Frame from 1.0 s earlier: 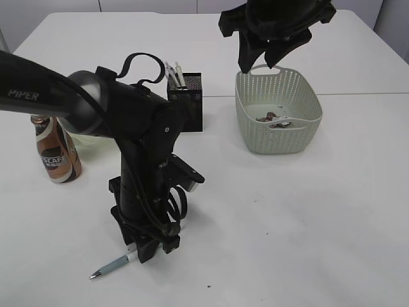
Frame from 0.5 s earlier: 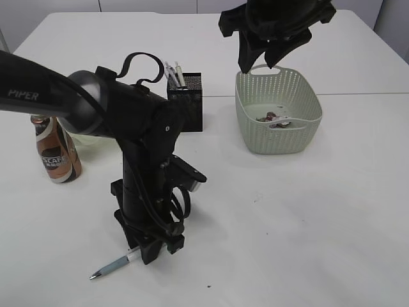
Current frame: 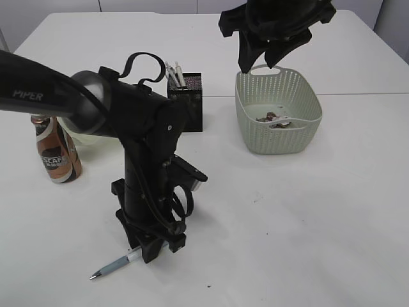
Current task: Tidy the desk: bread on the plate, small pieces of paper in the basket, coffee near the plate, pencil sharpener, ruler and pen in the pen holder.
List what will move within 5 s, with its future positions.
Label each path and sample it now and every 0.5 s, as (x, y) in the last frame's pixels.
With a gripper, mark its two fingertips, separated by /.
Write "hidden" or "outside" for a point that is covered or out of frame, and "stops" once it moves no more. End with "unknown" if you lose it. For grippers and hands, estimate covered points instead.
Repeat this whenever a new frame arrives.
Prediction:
blue-grey pen: (130, 258) (132, 260) (140, 251) (143, 210) (150, 147) (158, 84) (167, 69) (177, 60) (186, 51) (189, 68) (191, 89)
robot's left gripper: (139, 251)/(150, 262) (141, 257)/(144, 260) (154, 236)/(157, 239) (153, 205)/(157, 206) (149, 157)/(153, 159) (162, 86)/(166, 87) (174, 42)/(177, 42) (193, 32)/(196, 32) (190, 47)/(193, 48) (189, 57)/(195, 58) (174, 54)/(192, 57)
robot's right gripper: (242, 68)/(264, 63) (244, 67)/(266, 63) (244, 67)/(266, 63) (241, 68)/(263, 64) (240, 68)/(262, 64) (240, 68)/(262, 64) (249, 66)/(271, 61) stops

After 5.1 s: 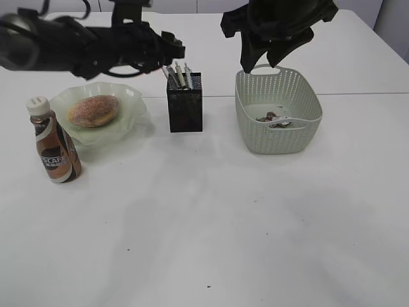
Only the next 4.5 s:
robot's left gripper: (162, 43)/(181, 46) (63, 5)/(91, 7) outside outside stops
robot's right gripper: (245, 67)/(266, 62) (245, 21)/(277, 19) outside outside stops

